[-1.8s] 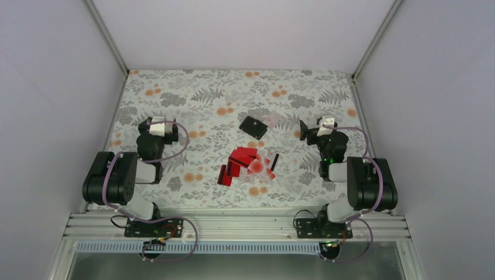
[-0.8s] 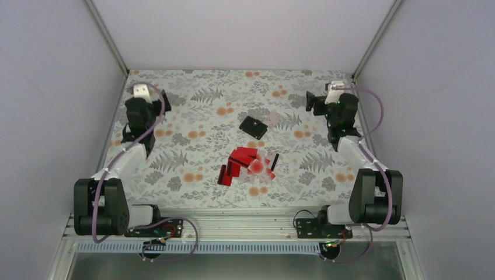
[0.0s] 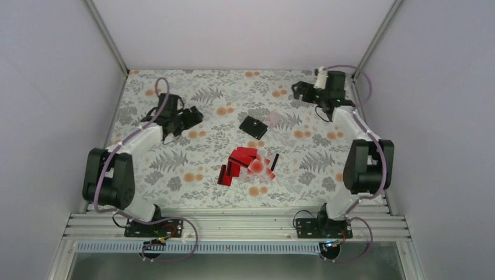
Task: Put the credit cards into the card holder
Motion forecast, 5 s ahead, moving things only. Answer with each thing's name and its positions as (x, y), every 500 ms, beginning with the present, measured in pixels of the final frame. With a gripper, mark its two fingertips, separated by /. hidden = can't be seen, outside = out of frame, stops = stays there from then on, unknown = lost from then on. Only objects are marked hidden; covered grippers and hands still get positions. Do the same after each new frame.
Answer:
black card holder: (253, 128) (252, 128) (251, 128) (250, 128) (239, 131) stops
robot's left gripper: (185, 125)/(202, 116) (218, 129)/(231, 120) (233, 129)/(242, 123) (236, 126)/(245, 120) (223, 120)/(235, 115) (218, 125)/(227, 123) (228, 130)/(233, 129) (231, 134)/(234, 133) stops
robot's right gripper: (292, 87)/(311, 91) (263, 108)/(276, 110) (259, 124)/(269, 125) (253, 128)/(262, 130) (239, 139)/(249, 140) (243, 129)/(255, 128) (236, 125)/(247, 124) (237, 131)/(245, 130) (240, 131)/(247, 130) (244, 130)/(246, 130) (252, 131)/(253, 131)

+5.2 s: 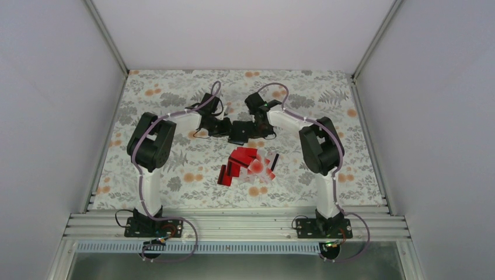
robot's left gripper: (231, 134)/(234, 133) (226, 132)/(233, 131) (219, 130)/(227, 129) (221, 130)/(228, 130) (223, 130)/(230, 130) (225, 129)/(229, 130) stops
robot's right gripper: (256, 135)/(258, 135) (256, 134)/(264, 134) (238, 115)/(246, 116) (237, 129)/(243, 132) (244, 130)/(252, 132) (245, 132)/(252, 135) (244, 132)/(250, 135) (244, 134)/(250, 137) (243, 135)/(248, 138) (242, 133)/(247, 137) (237, 126)/(242, 129)

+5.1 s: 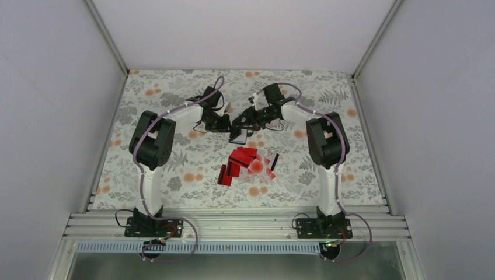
robot's left gripper: (227, 131)/(231, 131) (210, 115)/(215, 114) (203, 118)/(209, 117) (215, 125)/(220, 124) (219, 130)/(224, 130) (217, 138)/(222, 138) (217, 137)/(221, 137) (216, 133)/(221, 133) (214, 124)/(219, 124) (213, 123)/(218, 123) (219, 118)/(224, 119)
robot's right gripper: (235, 124)/(240, 127) (228, 122)/(233, 125) (219, 126)/(224, 129) (218, 125)/(225, 129) (217, 124)/(225, 130) (218, 119)/(227, 124) (236, 111)/(244, 116) (233, 125)/(238, 128) (221, 124)/(226, 127) (217, 124)/(223, 128) (225, 121)/(233, 122)

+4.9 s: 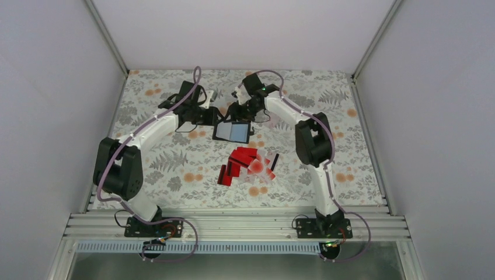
robot's left gripper: (218, 119)/(223, 119) (223, 124)/(228, 125) (205, 118)/(217, 121) (190, 113)/(214, 118) (193, 128)/(215, 133) (194, 133)/(215, 137) (195, 133)/(215, 138) (195, 133)/(215, 137) (195, 134)/(215, 138) (206, 155)/(223, 153) (217, 158)/(230, 153)
robot's right gripper: (224, 122)/(232, 123) (238, 128)/(247, 127) (248, 127)/(262, 120) (246, 117)/(267, 106) (240, 157)/(254, 139) (240, 168)/(252, 149) (237, 165)/(247, 151) (238, 165)/(246, 156) (236, 164)/(245, 156) (232, 166)/(241, 159) (232, 165)/(241, 159)

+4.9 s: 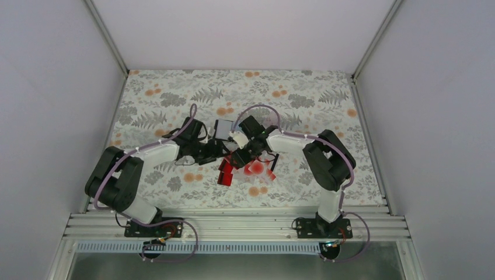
red card with black stripe: (236, 159) (237, 161) (242, 153) (239, 145) (234, 156) (221, 191) (217, 200) stops
robot's left gripper: (216, 159)/(230, 153) (219, 156)/(231, 150) (219, 139)/(229, 135) (228, 138)/(234, 136) (238, 131)/(239, 130) (241, 128)/(242, 128) (229, 133)/(234, 133) (208, 162)/(217, 164) (223, 165)/(230, 167) (226, 154)/(233, 156) (219, 151)/(227, 152)
robot's right gripper: (232, 165)/(241, 159) (234, 167)/(243, 162) (238, 153)/(246, 152) (236, 145)/(243, 145) (235, 143)/(244, 143) (236, 145)/(246, 144) (251, 151)/(265, 150) (246, 160)/(261, 155) (262, 163)/(278, 163) (257, 174)/(276, 166) (254, 178)/(271, 168)

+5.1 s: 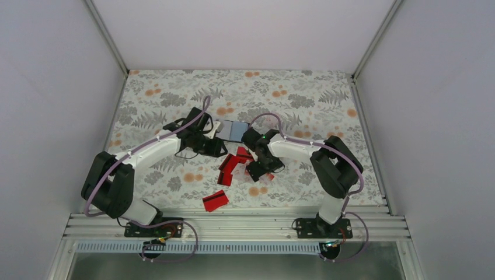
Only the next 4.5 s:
white card with red circle: hidden hidden hidden hidden hidden (252, 166) (247, 168) (245, 169) (243, 170) (240, 171)
white card with red mark: (266, 174) (265, 175) (263, 176) (262, 176) (260, 176) (260, 176) (258, 177) (257, 178) stops
robot's left gripper: (219, 151)/(226, 152) (219, 151)/(226, 152) (219, 151)/(226, 152) (223, 146)/(230, 147) (226, 144)/(233, 144) (226, 144)/(233, 145) (226, 146)/(233, 146) (223, 152)/(230, 152) (222, 152)/(229, 151) (219, 154)/(225, 153)
robot's right gripper: (254, 179)/(272, 169) (255, 180)/(270, 171) (255, 180)/(267, 173) (254, 180)/(266, 173) (249, 177)/(265, 168) (251, 181)/(265, 172) (250, 181)/(261, 174) (248, 181)/(259, 174) (245, 182)/(260, 173) (245, 183)/(256, 174)

